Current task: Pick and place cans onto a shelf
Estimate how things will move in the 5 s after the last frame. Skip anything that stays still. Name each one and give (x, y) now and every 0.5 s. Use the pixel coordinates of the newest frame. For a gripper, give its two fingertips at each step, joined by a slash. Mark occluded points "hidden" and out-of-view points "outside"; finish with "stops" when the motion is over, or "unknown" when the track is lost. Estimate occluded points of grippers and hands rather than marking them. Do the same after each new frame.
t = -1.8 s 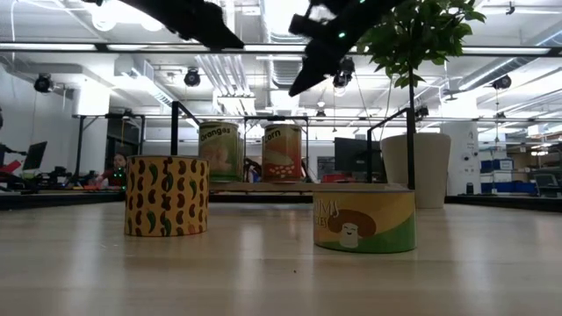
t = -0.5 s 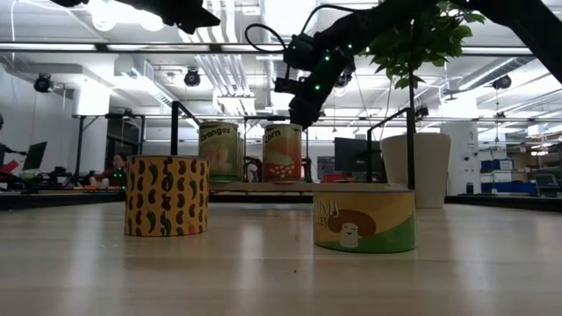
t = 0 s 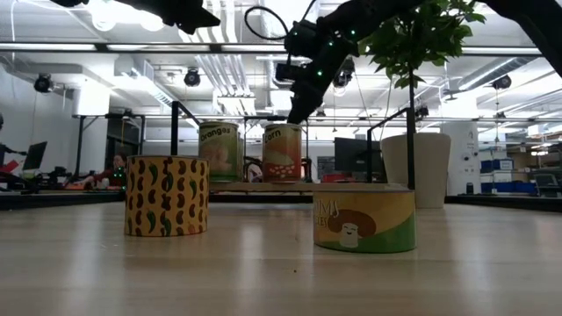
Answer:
robot's left gripper: (216, 20)/(217, 20) (217, 23)/(217, 23) (217, 23)/(217, 24) (217, 23)/(218, 23) (210, 34)/(210, 34) (204, 20)/(204, 19) (207, 6)/(207, 5) stops
robot's right gripper: (288, 127)/(288, 127) (283, 112)/(283, 112) (297, 94)/(297, 94) (292, 93)/(292, 93) (293, 101)/(293, 101) (357, 93)/(357, 93) (363, 131)/(362, 131) (363, 111)/(333, 124) (221, 68)/(225, 85) (191, 124)/(204, 137) (185, 182)/(203, 176)

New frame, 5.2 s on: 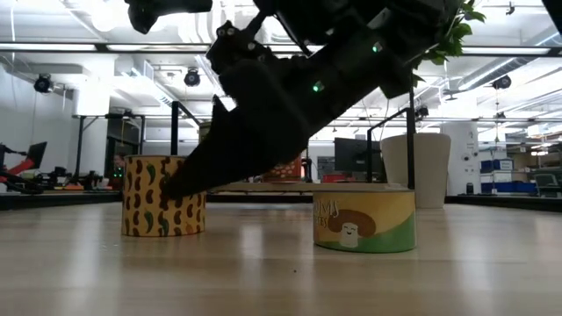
yellow bean-patterned can: (164, 196) (158, 190) (219, 102) (343, 118) (337, 145) (337, 150) (337, 156) (335, 158) (341, 161) (338, 167) (336, 167)
robot's right gripper: (172, 193)/(194, 187) (167, 168)/(183, 171) (225, 88)/(234, 98) (339, 107)/(353, 109) (330, 134)/(347, 138) (330, 147)/(350, 150) (327, 153)/(352, 155) (320, 142)/(344, 146) (327, 146)/(351, 147) (325, 155)/(351, 155) (318, 142)/(344, 143)

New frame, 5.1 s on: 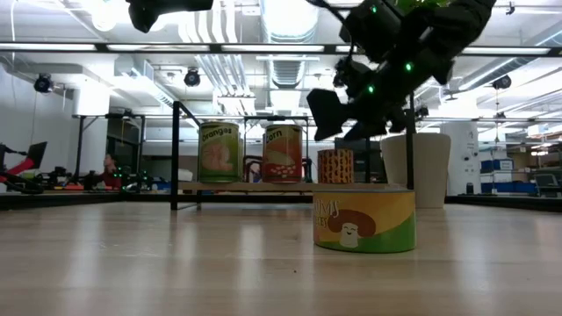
robot's right gripper: (316, 137)/(341, 138) (323, 97)/(337, 94) (337, 113)/(337, 112) (329, 133)/(329, 133) (334, 152)/(334, 152) (328, 133)/(328, 133) (348, 137)/(348, 137) (331, 147)/(331, 147) (338, 140)/(338, 140) (347, 153)/(347, 153) (335, 141)/(335, 141)

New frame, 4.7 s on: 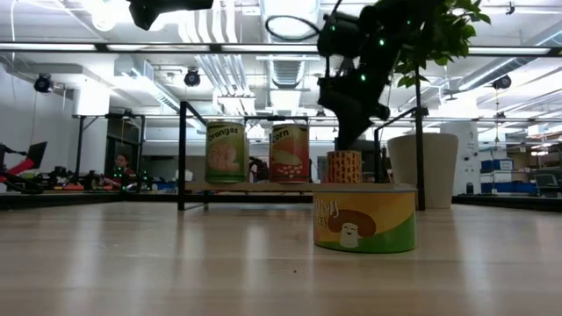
robot's right gripper: (340, 148)/(340, 148) (337, 147)/(337, 147) (333, 164)/(333, 164) (327, 156)/(327, 156) (337, 105)/(337, 105) (546, 57)/(546, 57) outside outside outside outside (553, 96)/outside

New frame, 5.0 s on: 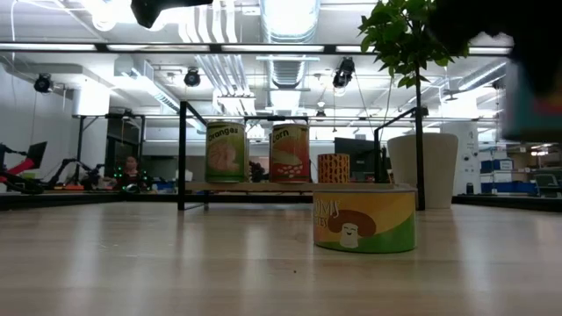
blue and pink can: (544, 100) (401, 100) (367, 143) (355, 163) (349, 166) (347, 166) (347, 166) (343, 166) stops
robot's right gripper: (553, 96)/outside (372, 85)/(388, 98) (363, 147)/(366, 145) (349, 168)/(354, 160) (343, 166)/(349, 158) (340, 140)/(347, 136) (347, 142)/(347, 141) (338, 150)/(338, 150) (336, 145)/(336, 145) (344, 92)/(344, 92) (373, 62)/(366, 69)

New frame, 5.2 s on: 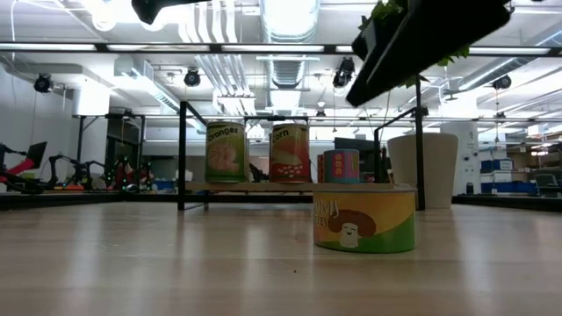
short mushroom can: (364, 221) (364, 221) (354, 218) (363, 187) (387, 127) (381, 155) (377, 172) stops
robot's right gripper: (369, 89)/(352, 101) (406, 180)/(355, 173) (401, 239)/(347, 224) (394, 193)/(359, 193) (397, 136)/(387, 126) (392, 160)/(383, 147) (385, 162)/(378, 147) (380, 154)/(373, 141) (370, 148)/(369, 148) (374, 165)/(374, 165) (385, 162)/(385, 161)

